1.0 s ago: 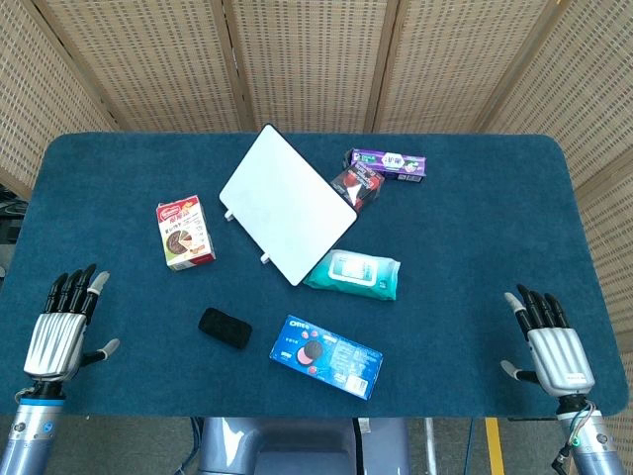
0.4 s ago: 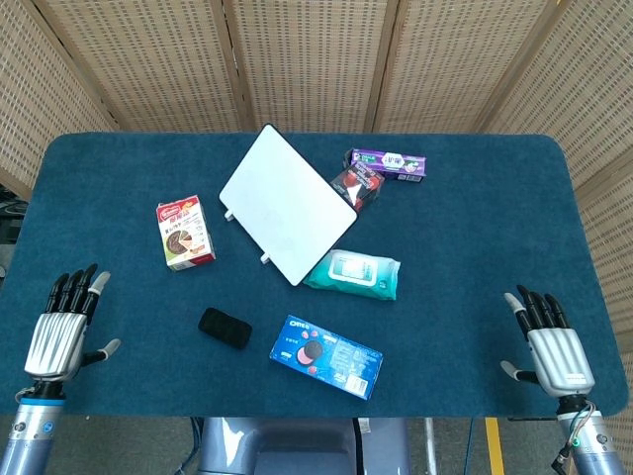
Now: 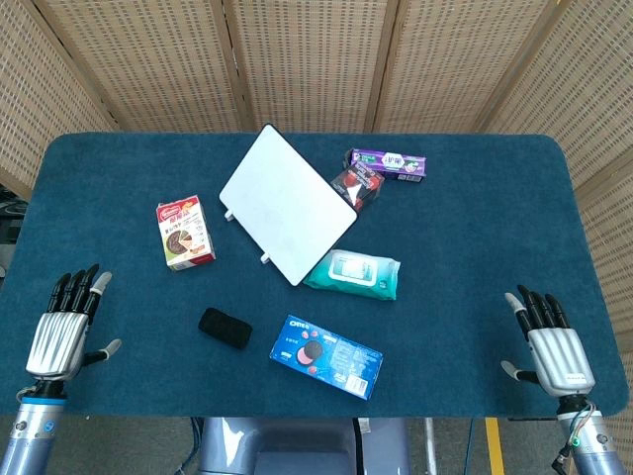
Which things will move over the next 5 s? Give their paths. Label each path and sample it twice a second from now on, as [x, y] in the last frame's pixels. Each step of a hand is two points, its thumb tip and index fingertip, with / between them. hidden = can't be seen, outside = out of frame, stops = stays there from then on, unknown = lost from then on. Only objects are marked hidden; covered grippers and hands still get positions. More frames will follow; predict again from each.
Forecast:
black whiteboard eraser: [226, 328] [226, 328] [226, 328] [226, 328] [226, 328] [226, 328] [226, 328] [226, 327] [227, 321] [227, 299] [235, 264]
left hand: [120, 341]/[110, 274] [130, 342]/[122, 275] [160, 338]/[164, 281] [187, 338]/[199, 290] [204, 337]/[218, 296] [214, 343]/[229, 304] [217, 343]/[232, 305] [220, 342]/[233, 309] [223, 334]/[233, 306] [224, 314]/[233, 285] [231, 279]/[240, 250]
right hand: [502, 363]/[507, 294] [504, 362]/[509, 293] [502, 363]/[507, 294] [504, 360]/[512, 291] [508, 357]/[519, 288] [512, 355]/[525, 286] [514, 354]/[528, 284] [514, 353]/[530, 284] stops

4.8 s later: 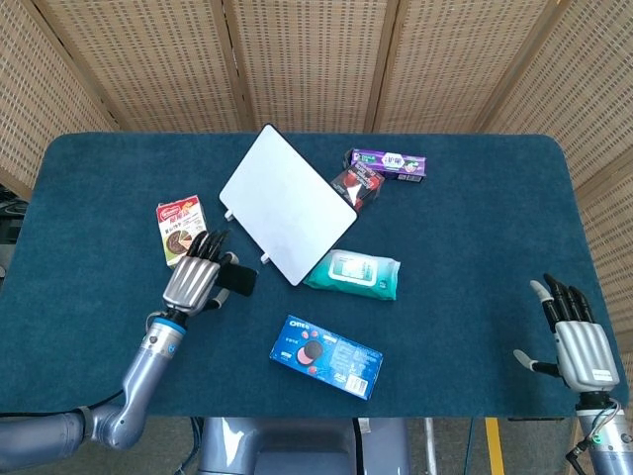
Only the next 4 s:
black whiteboard eraser: [230, 276] [245, 239] [261, 219] [276, 213] stops
left hand: [226, 292]/[235, 262] [241, 254]/[249, 226] [257, 234]/[265, 206] [271, 228]/[281, 200] [275, 228]/[285, 201] [274, 229]/[282, 201] [273, 231]/[283, 196] [272, 241]/[283, 192] [272, 247]/[282, 190]

